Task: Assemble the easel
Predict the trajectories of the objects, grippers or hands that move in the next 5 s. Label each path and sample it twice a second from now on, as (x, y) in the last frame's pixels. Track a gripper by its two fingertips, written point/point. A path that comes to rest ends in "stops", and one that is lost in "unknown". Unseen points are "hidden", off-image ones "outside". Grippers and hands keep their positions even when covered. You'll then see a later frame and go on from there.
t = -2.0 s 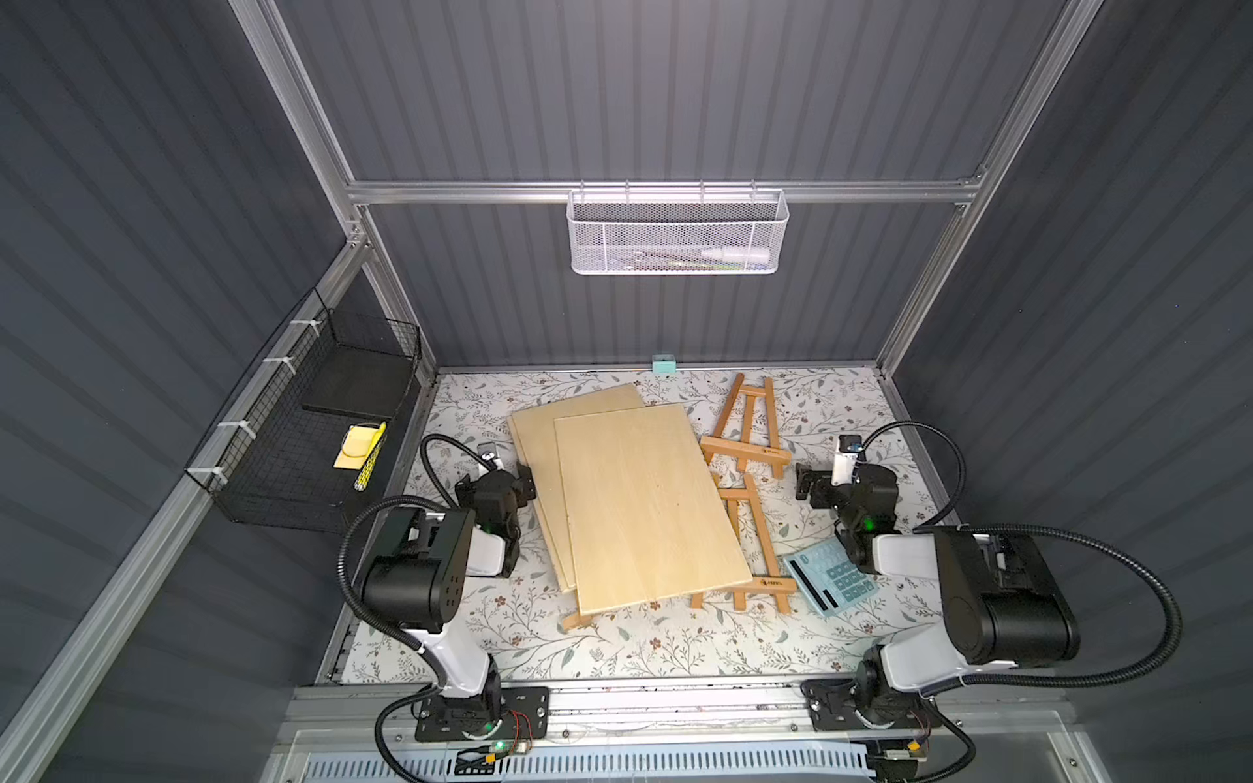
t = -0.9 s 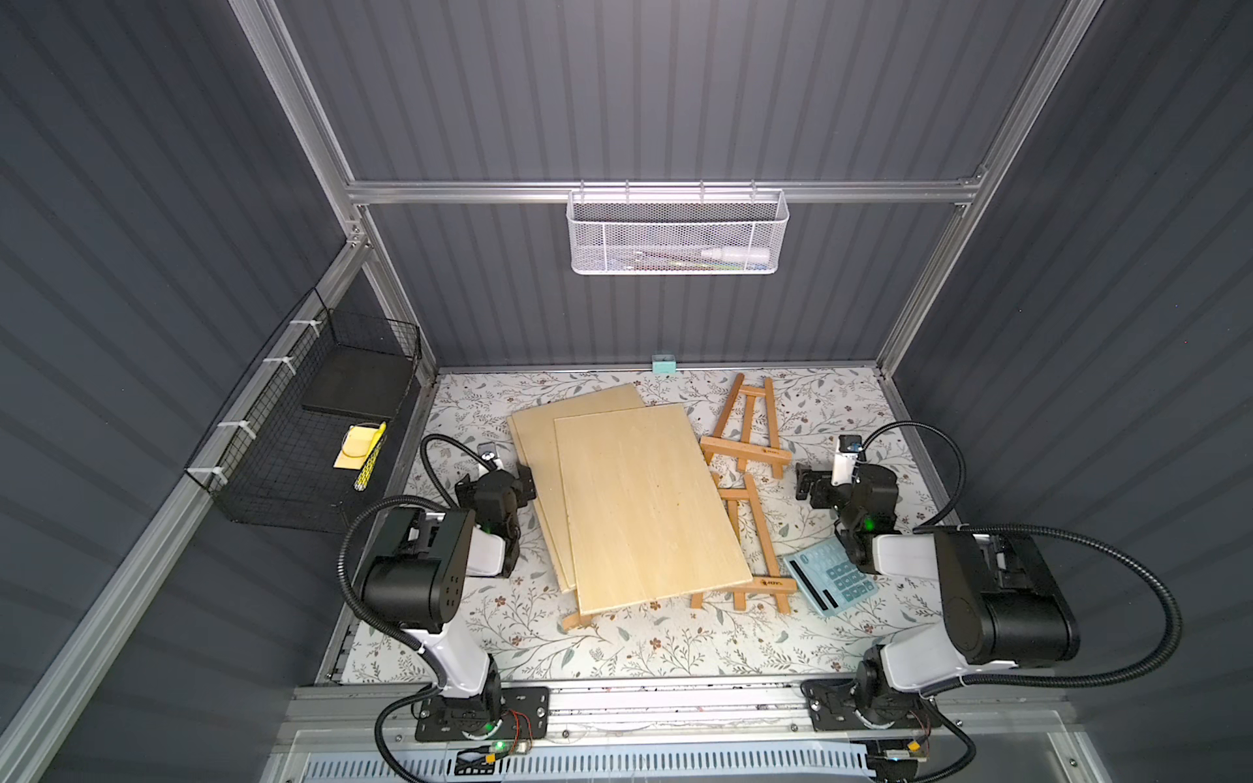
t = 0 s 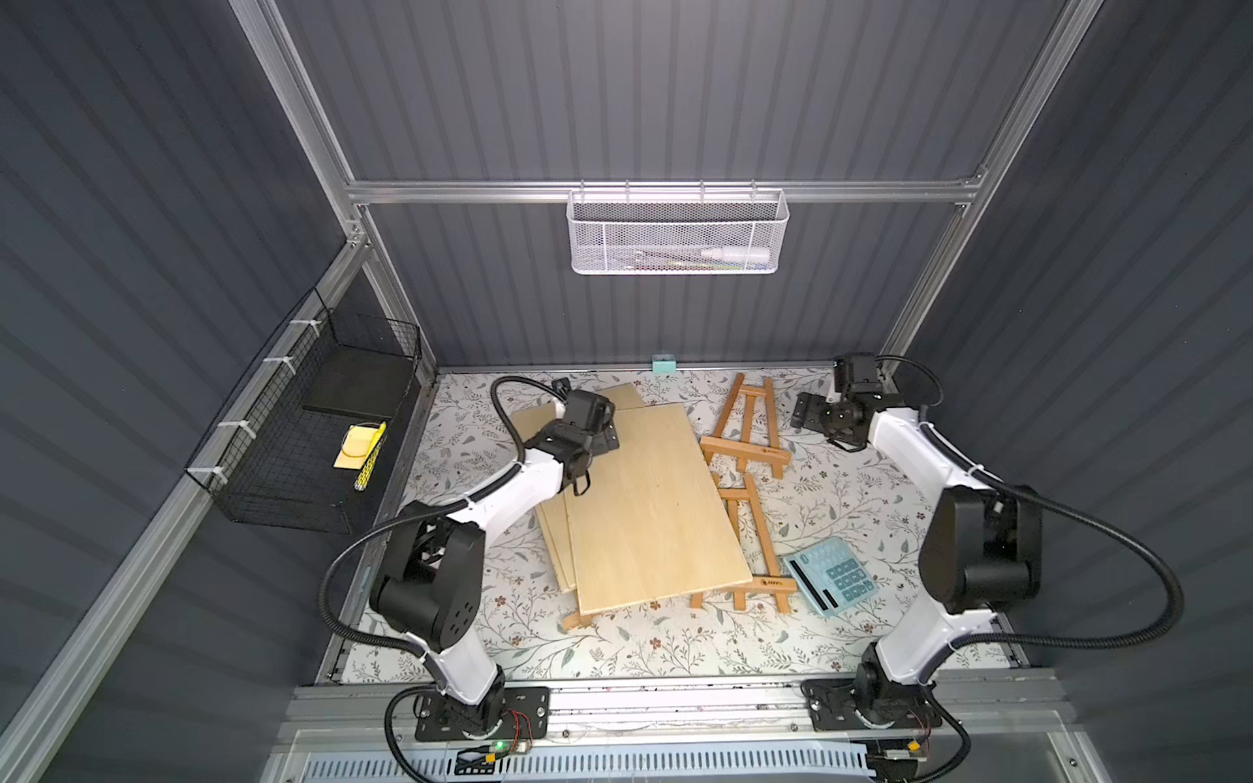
small wooden easel: (748, 425) (748, 425) (753, 421) (807, 380) (791, 395) (783, 390) (777, 390) (779, 388) (805, 377) (852, 379) (858, 387)
robot's left gripper: (555, 438)/(600, 425) (581, 460)/(625, 447) (598, 454)/(643, 444) (653, 445)/(698, 447) (721, 453)/(751, 462) (741, 440)/(764, 444) (743, 430)/(763, 430) (710, 423)/(736, 414) (688, 415)/(723, 407) (602, 436)/(648, 425) (577, 462)/(623, 450)
robot's right gripper: (796, 411)/(835, 423) (765, 430)/(789, 435) (768, 434)/(775, 436) (822, 400)/(828, 405) (802, 418)/(807, 423) (792, 408)/(797, 414) (782, 414)/(787, 419) (791, 412)/(796, 417) (819, 405)/(825, 409) (875, 401)/(884, 405) (864, 405)/(872, 407)

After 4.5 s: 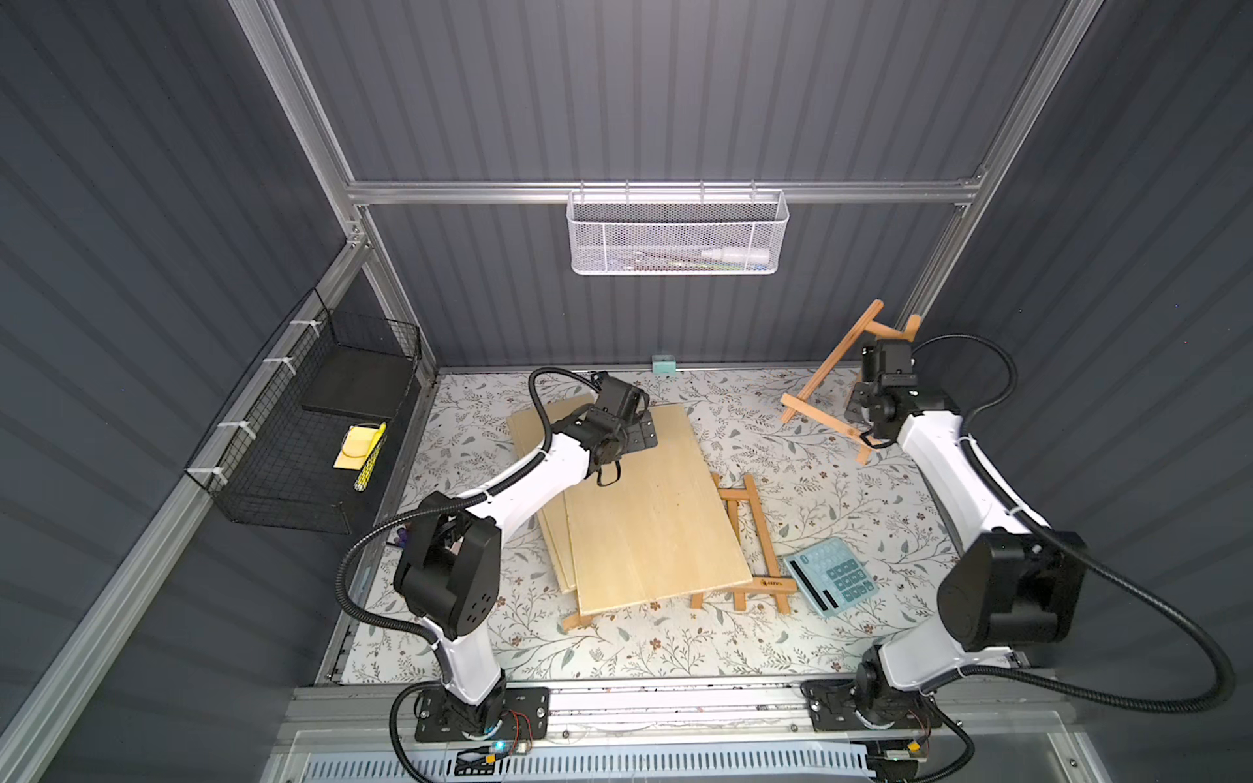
light plywood board: (642, 505) (642, 505) (642, 505) (642, 505) (642, 505) (642, 505) (642, 505) (643, 504) (652, 492) (660, 473) (660, 458)
robot's left gripper: (598, 438)/(644, 427) (577, 462)/(622, 451) (571, 465)/(617, 454) (565, 461)/(612, 450) (568, 452)/(614, 441) (544, 489)/(592, 479) (544, 505)/(592, 496) (564, 498)/(601, 492) (577, 488)/(610, 482) (596, 469)/(626, 465) (602, 457)/(631, 452)
robot's right gripper: (875, 403)/(884, 406) (863, 404)/(871, 406) (869, 418)/(876, 423) (849, 426)/(870, 444) (836, 419)/(867, 440) (711, 481)/(742, 486) (699, 513)/(724, 520) (698, 514)/(717, 524) (710, 491)/(726, 501) (720, 464)/(727, 469) (712, 439)/(719, 445)

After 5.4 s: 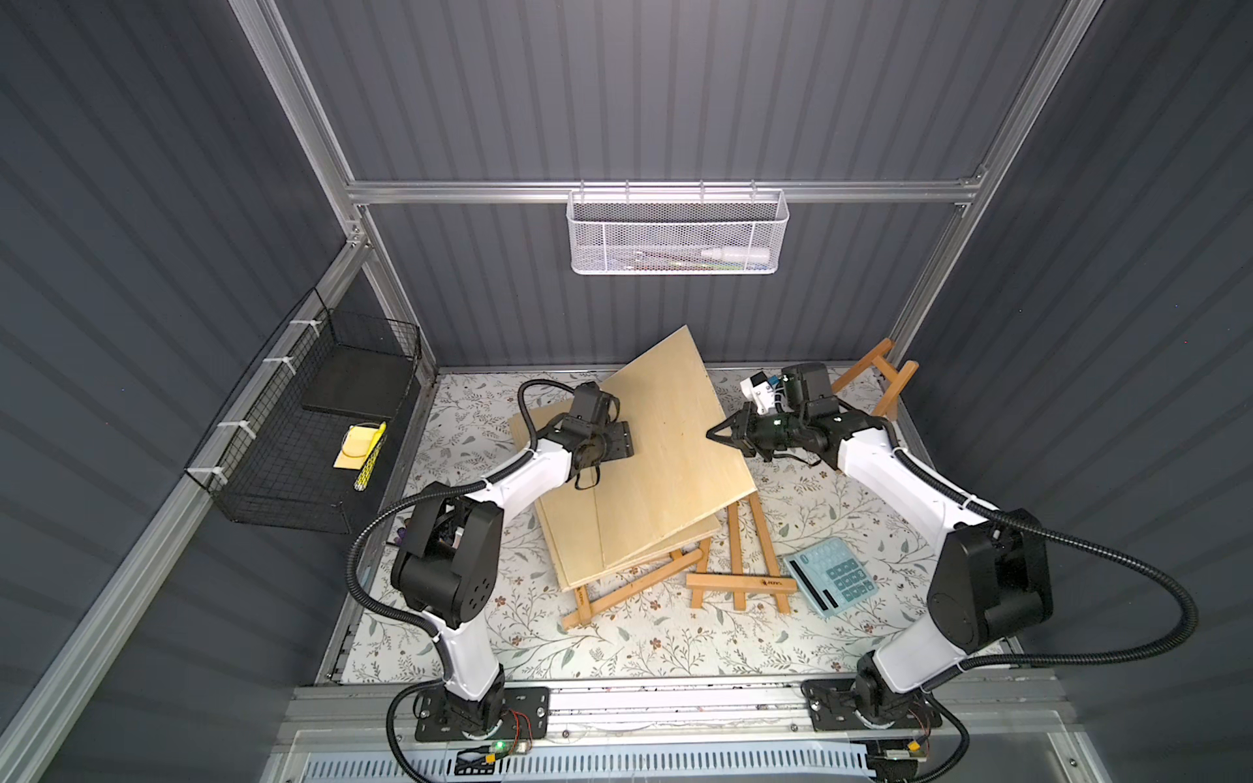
light plywood board: (658, 448) (710, 464) (745, 439) (826, 421) (863, 386) (881, 388) (879, 402) (876, 393) (859, 383) stops
robot's left gripper: (602, 448)/(633, 443) (602, 464)/(644, 455) (584, 458)/(624, 445) (568, 461)/(608, 446) stops
robot's right gripper: (708, 434)/(709, 435) (740, 444)/(742, 443) (788, 443)/(790, 441) (856, 419)/(859, 418) (901, 398)/(904, 398) (911, 383)/(914, 382) (908, 391)/(912, 390) (900, 387)/(903, 387) (881, 377)/(884, 377) (883, 374)/(886, 374) (881, 366)/(898, 366)

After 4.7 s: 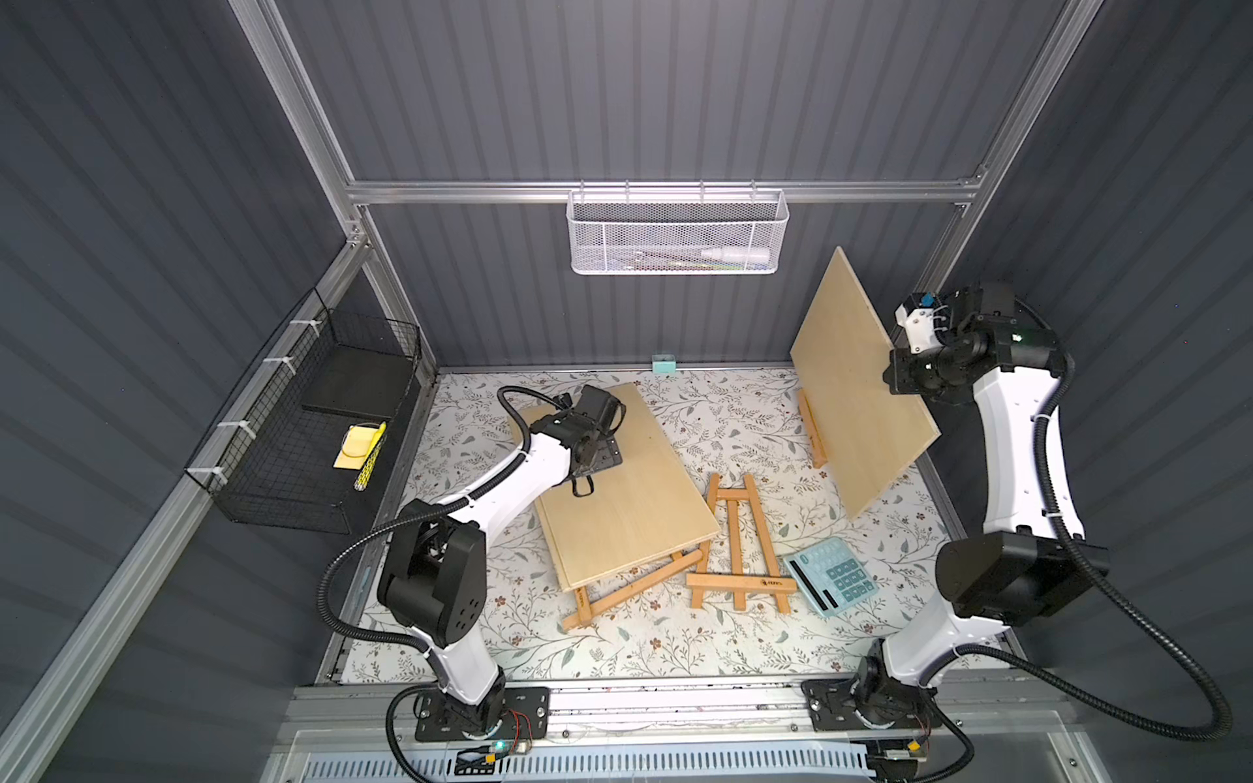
small wooden easel: (740, 546) (740, 546) (740, 546) (740, 546) (740, 546) (740, 546) (740, 546) (740, 546) (741, 543) (747, 529) (767, 476)
light plywood board: (859, 382) (868, 385) (877, 388) (893, 390) stops
robot's left gripper: (562, 468)/(605, 454) (561, 469)/(606, 454) (553, 465)/(599, 449) (528, 468)/(573, 449) (530, 475)/(574, 455) (529, 509)/(573, 488) (528, 509)/(572, 488) (530, 499)/(574, 478) (527, 498)/(571, 477) (523, 493)/(568, 471) (526, 485)/(569, 463)
robot's right gripper: (884, 375)/(888, 374) (878, 366)/(901, 366) (882, 357)/(933, 358) (851, 344)/(909, 336) (738, 404)/(777, 398) (657, 475)/(690, 472) (714, 487)/(752, 491) (738, 509)/(764, 512) (742, 514)/(758, 516) (776, 502)/(784, 503) (794, 443)/(802, 446)

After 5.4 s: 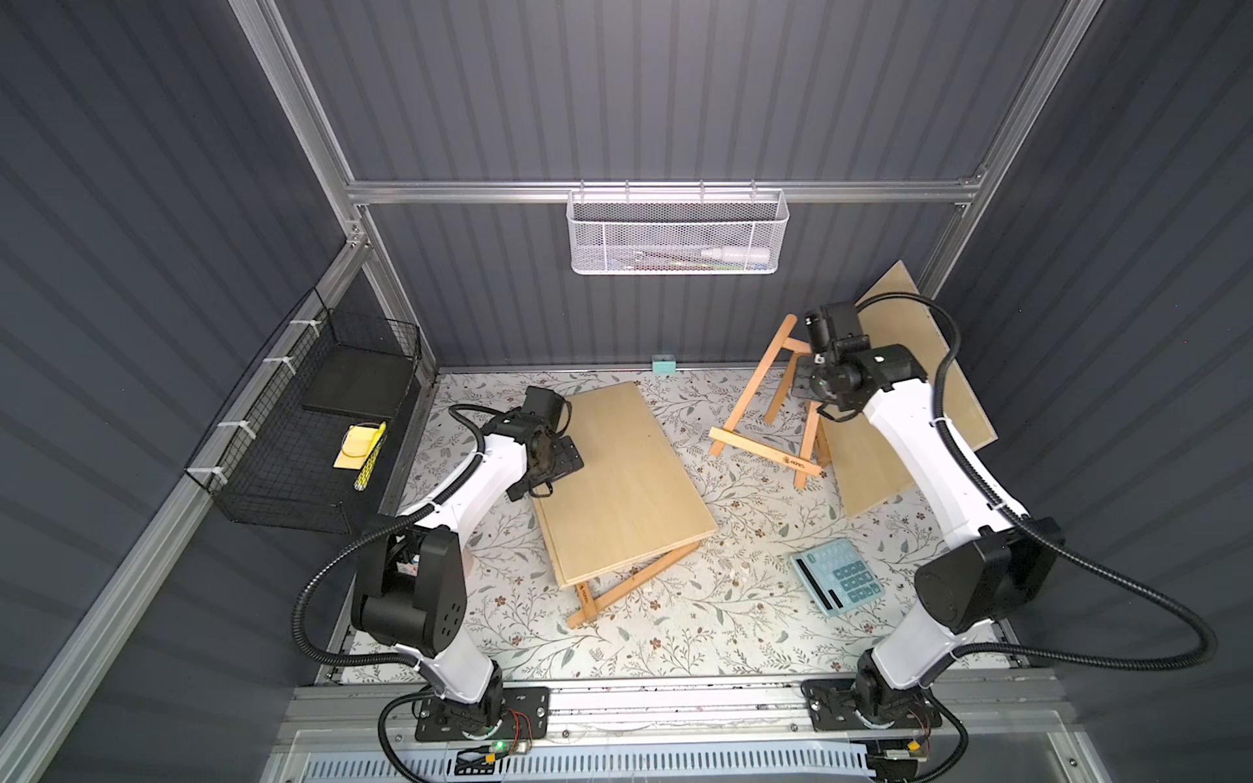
light plywood board: (611, 480) (611, 480) (611, 480) (611, 480) (611, 480) (611, 480) (612, 477) (616, 472) (621, 468) (630, 463) (633, 448)
robot's left gripper: (525, 487)/(569, 465) (519, 493)/(565, 471) (515, 494)/(561, 471) (513, 496)/(559, 474) (524, 500)/(570, 480) (534, 499)/(579, 479) (542, 506)/(586, 488) (548, 503)/(593, 488) (558, 496)/(602, 482) (568, 489)/(599, 480) (579, 472)/(603, 464)
robot's right gripper: (814, 379)/(823, 381) (809, 374)/(818, 376) (797, 396)/(805, 399) (781, 414)/(808, 433) (727, 456)/(761, 464) (672, 483)/(703, 486) (671, 481)/(702, 484) (666, 481)/(694, 486) (676, 477)/(703, 483) (687, 474)/(709, 480) (689, 447)/(706, 454)

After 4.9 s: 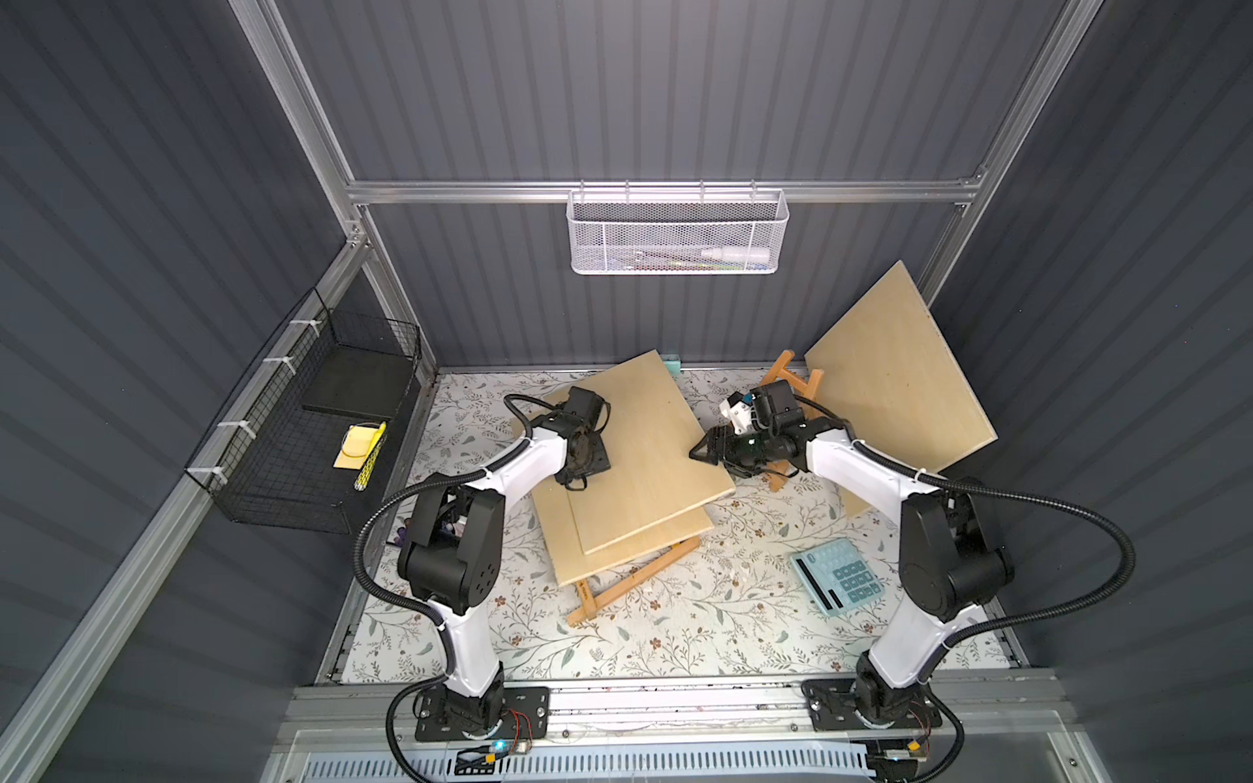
light plywood board: (634, 450) (630, 438) (621, 423) (632, 423) (660, 437) (679, 428) (727, 391) (770, 393) (785, 409) stops
robot's right gripper: (690, 453)/(708, 460) (684, 434)/(695, 442) (660, 411)/(666, 417) (672, 417)/(675, 418) (713, 443)/(717, 442) (739, 435)/(741, 433) (796, 397)/(799, 394) (823, 401)/(826, 398) (835, 411)/(838, 409) (845, 410)/(848, 408) (847, 411)/(850, 409)

